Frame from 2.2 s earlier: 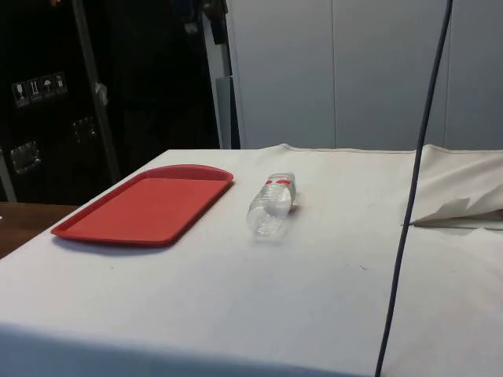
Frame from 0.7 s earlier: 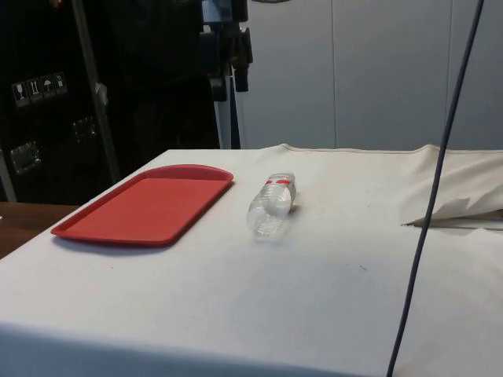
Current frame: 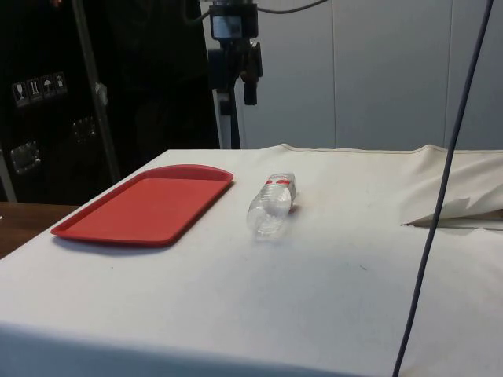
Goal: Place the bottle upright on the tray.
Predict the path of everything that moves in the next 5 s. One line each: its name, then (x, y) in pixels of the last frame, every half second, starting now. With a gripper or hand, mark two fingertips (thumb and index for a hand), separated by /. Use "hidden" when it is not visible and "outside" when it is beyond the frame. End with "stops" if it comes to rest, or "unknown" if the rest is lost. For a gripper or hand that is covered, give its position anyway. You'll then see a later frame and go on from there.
black robot gripper: (226, 114)/(251, 104) (225, 120)/(253, 109) (223, 126)/(255, 115) (219, 134)/(255, 122) (216, 142)/(256, 131) (217, 147)/(259, 137) (223, 152)/(266, 141) (228, 155)/(272, 145) (231, 156)/(277, 146) (234, 155)/(280, 146) (236, 153)/(284, 145)

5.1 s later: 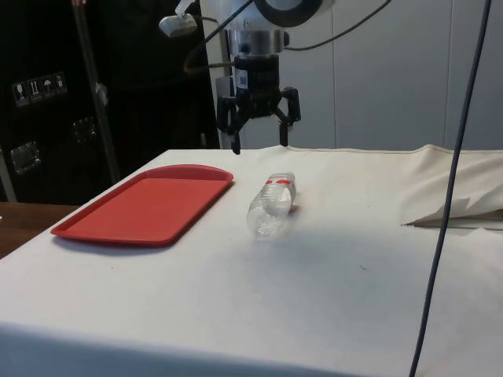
black robot gripper: (237, 153)/(284, 145) (235, 154)/(284, 148) (233, 156)/(284, 153) (232, 157)/(284, 156) (233, 156)/(285, 157) (236, 155)/(288, 157) (241, 159)/(292, 161) (247, 163)/(297, 166) (247, 166)/(297, 169) (249, 164)/(298, 167) (252, 167)/(299, 169)
human hand: (84, 2)/(78, 5) (83, 11)/(76, 14) (81, 14)/(74, 17) (80, 16)/(73, 19) stops

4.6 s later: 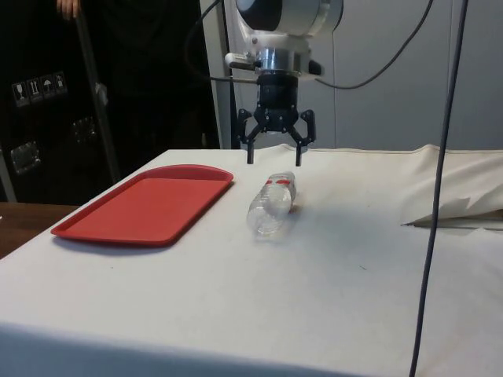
black robot gripper: (250, 163)/(298, 166) (253, 168)/(300, 170) (256, 172)/(301, 174) (258, 175)/(303, 176) (260, 177)/(305, 179) (259, 182)/(304, 184) (259, 185)/(304, 188) (260, 188)/(304, 190) (257, 190)/(302, 192) (260, 193)/(302, 195) (267, 196)/(294, 199)

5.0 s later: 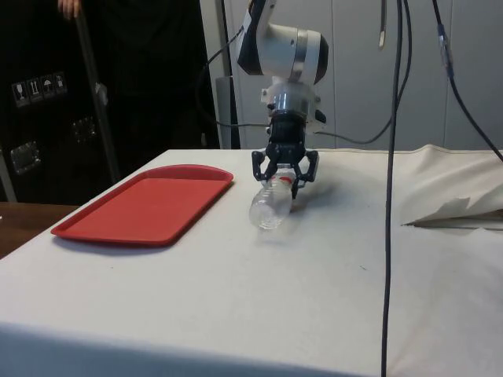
clear plastic bottle: (274, 198) (271, 192) (268, 186) (259, 180) (246, 173) (232, 166) (214, 158) (197, 150) (181, 142) (167, 137) (157, 139)
black robot gripper: (267, 196)/(294, 199) (266, 190)/(290, 192) (265, 184)/(286, 186) (257, 177)/(277, 179) (245, 168)/(265, 171) (232, 160)/(251, 162) (216, 150)/(234, 153) (200, 141)/(217, 143) (184, 130)/(202, 133) (170, 124)/(188, 127) (157, 124)/(175, 128)

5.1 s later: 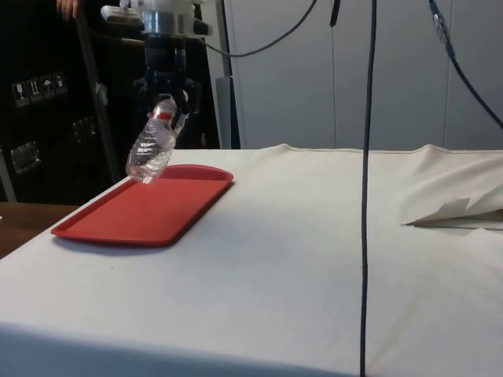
clear plastic bottle: (155, 140) (156, 141) (158, 142) (160, 143) (162, 144) (163, 148) (163, 146) (160, 146) (158, 147) stops
black robot gripper: (155, 125)/(173, 128) (154, 125)/(172, 128) (153, 125)/(173, 126) (152, 125)/(173, 125) (152, 128)/(173, 126) (150, 132)/(172, 130) (149, 130)/(171, 127) (146, 131)/(168, 128) (144, 133)/(166, 129) (142, 135)/(163, 131) (142, 136)/(163, 133)

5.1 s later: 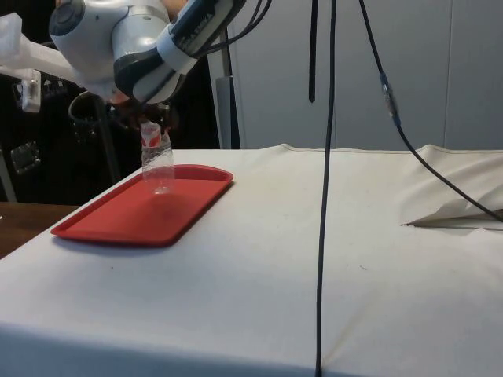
black robot gripper: (141, 137)/(163, 134) (141, 135)/(162, 132) (139, 138)/(161, 136) (138, 141)/(163, 138) (134, 142)/(167, 137) (131, 140)/(170, 135) (127, 129)/(168, 124) (123, 116)/(164, 112) (120, 107)/(161, 102) (119, 105)/(158, 101) (117, 106)/(156, 102)

